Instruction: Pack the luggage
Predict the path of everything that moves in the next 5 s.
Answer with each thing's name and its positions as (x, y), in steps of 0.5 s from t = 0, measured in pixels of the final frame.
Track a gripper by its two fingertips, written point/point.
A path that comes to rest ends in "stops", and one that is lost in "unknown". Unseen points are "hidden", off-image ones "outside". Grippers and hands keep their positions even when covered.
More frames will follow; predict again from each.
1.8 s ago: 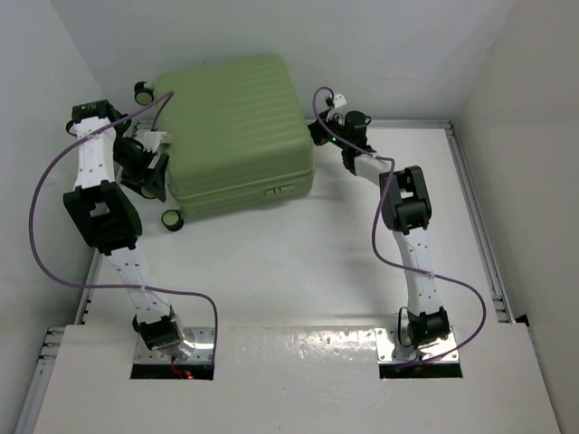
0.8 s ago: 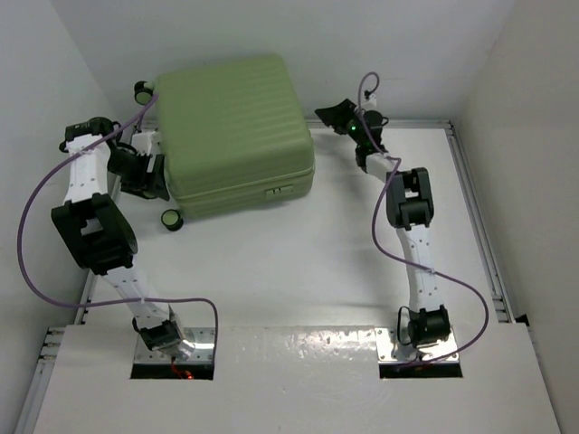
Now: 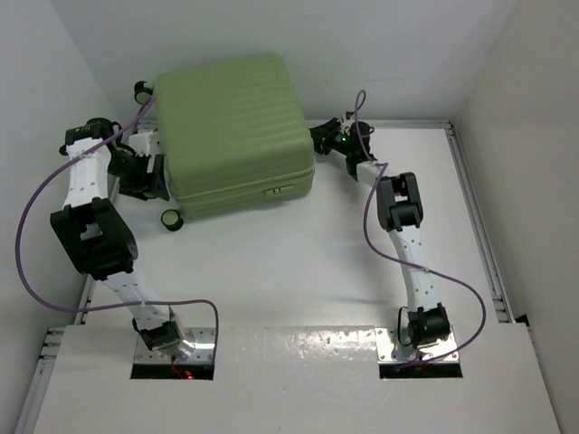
green hard-shell suitcase: (233, 137) (241, 142) (250, 153) (254, 165) (261, 161) (276, 152) stops
robot's left gripper: (152, 200)/(171, 200) (146, 178)/(172, 176) (128, 154)/(154, 147) (148, 211)/(168, 196) (174, 185)/(192, 172) (184, 148)/(204, 145) (167, 158)/(194, 170) (203, 199)/(218, 216) (188, 199)/(212, 215) (184, 203)/(209, 217) (200, 213)/(220, 237)
robot's right gripper: (301, 134)/(301, 138) (313, 149)/(313, 152) (316, 194)/(316, 198) (354, 218)/(352, 223) (376, 136)/(395, 140) (342, 146)/(360, 153) (370, 176)/(395, 175) (335, 228)/(349, 221) (302, 220)/(323, 215) (307, 212)/(316, 211) (308, 212)/(308, 212)

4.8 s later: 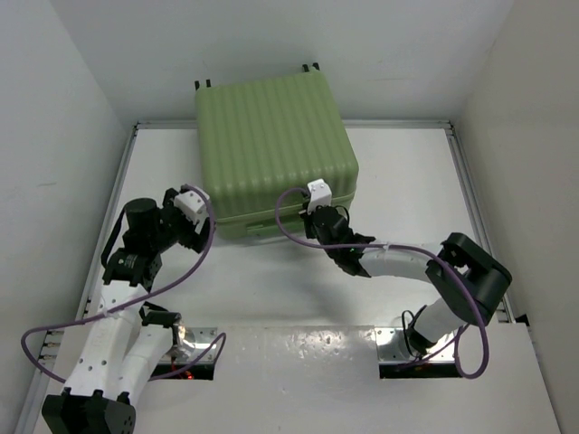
green hard-shell suitcase: (274, 154) (274, 154) (274, 154) (274, 154) (275, 152) (276, 149) (276, 148) (277, 147) (273, 145) (268, 142) (266, 141)
robot's left gripper: (192, 208)/(214, 227) (218, 219)/(231, 248) (254, 236)/(255, 259) (271, 230)/(272, 252) (280, 229)/(282, 250) (280, 213)/(284, 236) (286, 216)/(290, 233) (289, 219)/(289, 222) (278, 220)/(278, 222) (260, 213)/(260, 215) (258, 213)/(258, 214)
robot's right gripper: (307, 212)/(307, 212) (308, 212)/(308, 212) (308, 212)/(308, 212) (309, 212)/(309, 212) (310, 210)/(310, 210) (310, 210)/(310, 210) (311, 209)/(311, 209) (322, 209)/(322, 209) (346, 205)/(346, 205) (344, 195)/(344, 195) (339, 196)/(339, 196)

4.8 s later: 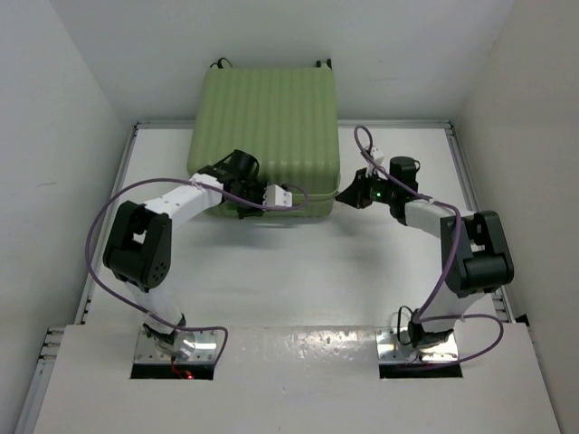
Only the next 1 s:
robot's right gripper: (339, 196)/(339, 196) (341, 194)/(341, 194) (340, 176)/(340, 176)

